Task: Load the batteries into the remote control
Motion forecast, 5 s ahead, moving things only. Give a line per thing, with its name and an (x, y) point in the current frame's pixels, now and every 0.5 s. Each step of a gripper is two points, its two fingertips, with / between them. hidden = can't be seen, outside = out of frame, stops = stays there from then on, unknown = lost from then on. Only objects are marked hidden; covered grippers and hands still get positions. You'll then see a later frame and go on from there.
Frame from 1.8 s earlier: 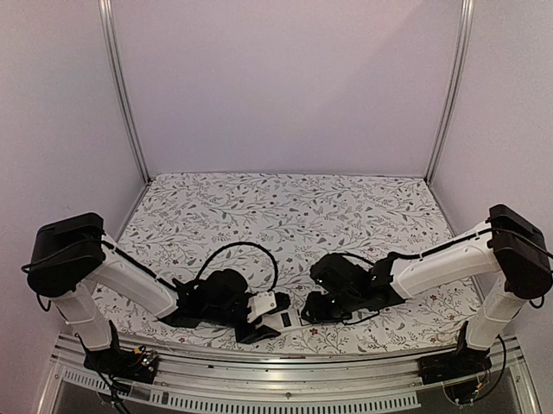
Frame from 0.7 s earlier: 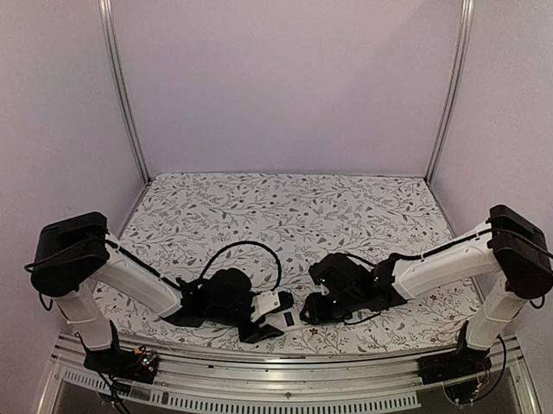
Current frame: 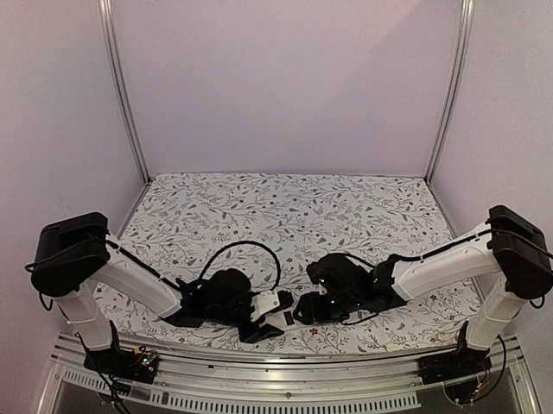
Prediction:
white battery cover: hidden hidden (310, 297) (310, 297) (310, 297) (310, 297) (310, 295) (313, 290) (312, 297) (308, 308) (305, 312)
robot's left gripper: (277, 314)/(281, 333) (277, 313)/(281, 332) (275, 316)/(279, 335) (262, 302)/(269, 330) (255, 297)/(264, 325) (255, 299)/(264, 326) (254, 299)/(263, 326) (252, 295)/(263, 322) (254, 303)/(262, 328) (241, 312)/(251, 325) (239, 318)/(249, 331)
robot's right gripper: (293, 317)/(311, 317) (310, 293)/(326, 292) (306, 277)/(321, 271) (311, 302)/(313, 275) (315, 305)/(311, 281) (315, 304)/(311, 285) (315, 302)/(313, 287) (318, 299)/(315, 284) (319, 310)/(315, 294) (314, 319)/(309, 303) (312, 319)/(306, 304)

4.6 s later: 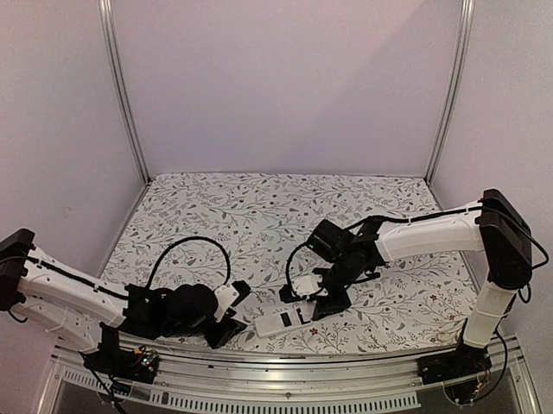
white battery cover: (307, 311) (305, 313) (304, 313) (302, 315) stops
robot's left gripper: (235, 315)/(246, 328) (240, 321)/(250, 333) (242, 322)/(251, 335) (242, 322)/(252, 335) (243, 323)/(252, 335) (243, 323)/(252, 336) (244, 323)/(253, 335) (242, 320)/(251, 332) (237, 323)/(243, 330) stops
robot's right gripper: (314, 318)/(309, 303) (311, 320)/(306, 305) (312, 320)/(306, 305) (310, 323)/(304, 308) (307, 323)/(302, 307) (307, 325)/(302, 309) (302, 325)/(296, 306) (292, 310)/(291, 290) (315, 296)/(327, 295) (305, 306)/(315, 307) (303, 315)/(312, 315)

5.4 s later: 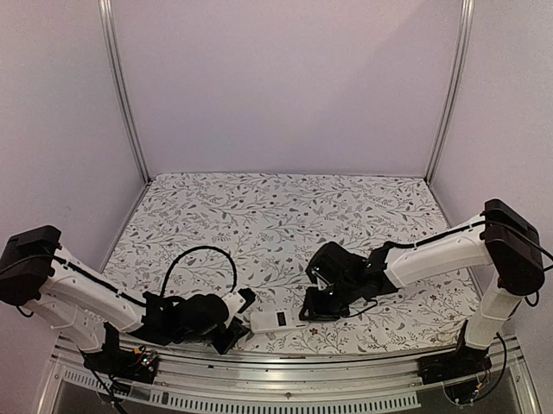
white remote control: (279, 320) (278, 320) (276, 319) (266, 321) (268, 322) (286, 318) (297, 317) stops
white battery cover: (298, 316) (296, 313) (293, 311) (283, 308) (284, 306) (309, 297) (333, 297) (333, 298) (330, 298) (317, 290) (286, 269)
purple battery: hidden hidden hidden (274, 316) (279, 316) (303, 310) (315, 307) stops
purple battery: hidden hidden hidden (278, 322) (284, 322) (307, 316) (318, 313) stops
robot's left gripper: (241, 325)/(248, 332) (244, 325)/(249, 332) (245, 326)/(250, 332) (251, 328)/(256, 335) (252, 323)/(257, 331) (263, 313)/(267, 322) (255, 299)/(268, 324) (241, 291)/(258, 317) (241, 291)/(258, 317) (238, 282)/(256, 308) (247, 255)/(260, 287)
robot's right gripper: (300, 318)/(309, 318) (297, 317)/(305, 317) (292, 316)/(301, 315) (278, 318)/(285, 316) (282, 316)/(290, 313) (310, 295)/(322, 291) (327, 287)/(338, 286) (324, 297)/(331, 294) (329, 300)/(335, 297) (325, 294)/(325, 294) (281, 268)/(281, 268)

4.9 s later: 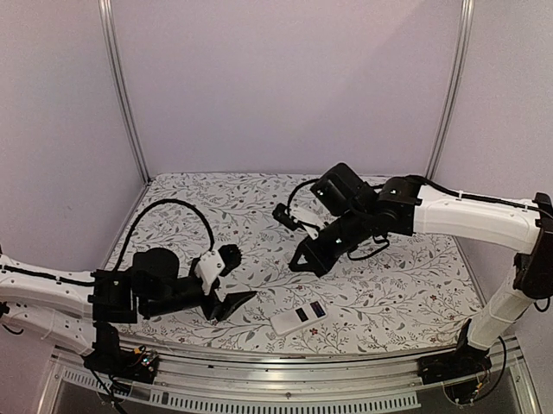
white battery cover: (289, 268) (277, 270) (280, 276) (282, 268) (281, 261) (278, 257) (279, 252) (315, 271) (346, 289) (350, 291) (349, 286)
robot's left gripper: (239, 265)/(255, 293) (261, 239)/(266, 273) (276, 257)/(274, 280) (273, 276)/(273, 276) (273, 266)/(273, 267) (272, 265)/(272, 265) (270, 263)/(270, 264) (254, 257)/(268, 292) (280, 295)/(290, 332) (293, 305)/(303, 336) (298, 311)/(305, 330)
robot's right gripper: (291, 269)/(291, 269) (284, 274)/(284, 274) (290, 279)/(290, 279) (289, 280)/(289, 280) (302, 270)/(297, 246) (282, 260)/(280, 245) (276, 260)/(276, 256) (316, 257)/(317, 257) (330, 281)/(331, 281) (337, 283)/(337, 283) (339, 284)/(339, 284)

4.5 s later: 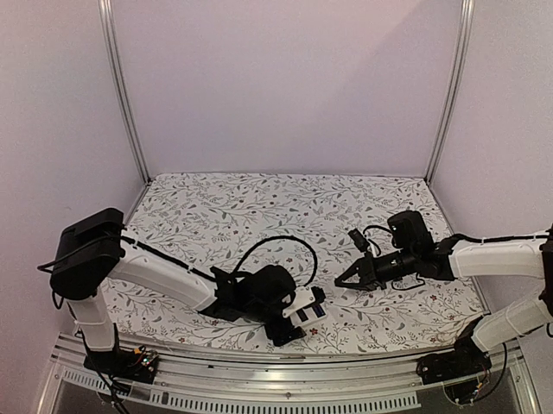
white remote control: (298, 317) (296, 315) (298, 304) (311, 269) (309, 261) (309, 261) (309, 261) (309, 262) (308, 264) (310, 269) (311, 268)
white battery cover: (350, 292) (349, 285) (345, 273) (335, 244) (329, 244) (327, 243) (326, 243) (325, 243) (325, 246) (326, 254) (328, 253)
purple battery: (316, 306) (314, 304) (315, 293) (327, 256) hidden hidden hidden hidden hidden hidden hidden
purple battery: (320, 312) (317, 310) (318, 300) (332, 263) hidden hidden hidden hidden hidden hidden hidden
robot's left gripper: (293, 305)/(304, 335) (298, 312)/(305, 330) (294, 293)/(302, 313) (307, 258)/(318, 280) (304, 247)/(317, 268) (304, 247)/(317, 269) (303, 247)/(317, 268) (303, 246)/(316, 267) (304, 248)/(318, 269) (303, 258)/(317, 279) (304, 258)/(318, 279)
robot's right gripper: (337, 283)/(337, 283) (339, 283)/(339, 284) (340, 266)/(340, 266) (334, 242)/(334, 242) (330, 246)/(330, 246) (328, 244)/(328, 244) (327, 241)/(327, 241) (325, 241)/(325, 241) (324, 242)/(326, 242) (326, 243)/(331, 243) (326, 242)/(335, 242)

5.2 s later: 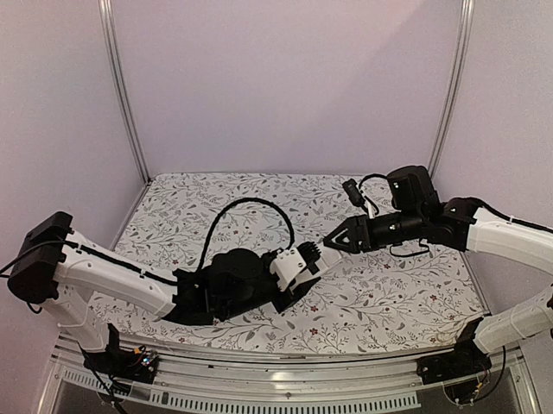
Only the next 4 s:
white remote control: (312, 267) (311, 262) (311, 260) (309, 260) (308, 258) (309, 254) stops
white battery cover: (328, 253) (327, 249) (327, 247) (326, 246) (325, 243) (324, 238) stops
robot's left gripper: (304, 257)/(318, 278) (304, 253)/(319, 274) (304, 251)/(318, 272) (302, 250)/(316, 271) (301, 248)/(315, 270) (302, 243)/(317, 266) stops
robot's right gripper: (325, 242)/(336, 241) (324, 243)/(335, 242) (324, 244)/(327, 244) (323, 245)/(325, 245) (316, 249)/(318, 248) (311, 253)/(318, 252) (319, 227)/(330, 223) (341, 220)/(345, 220) (338, 232)/(339, 232)

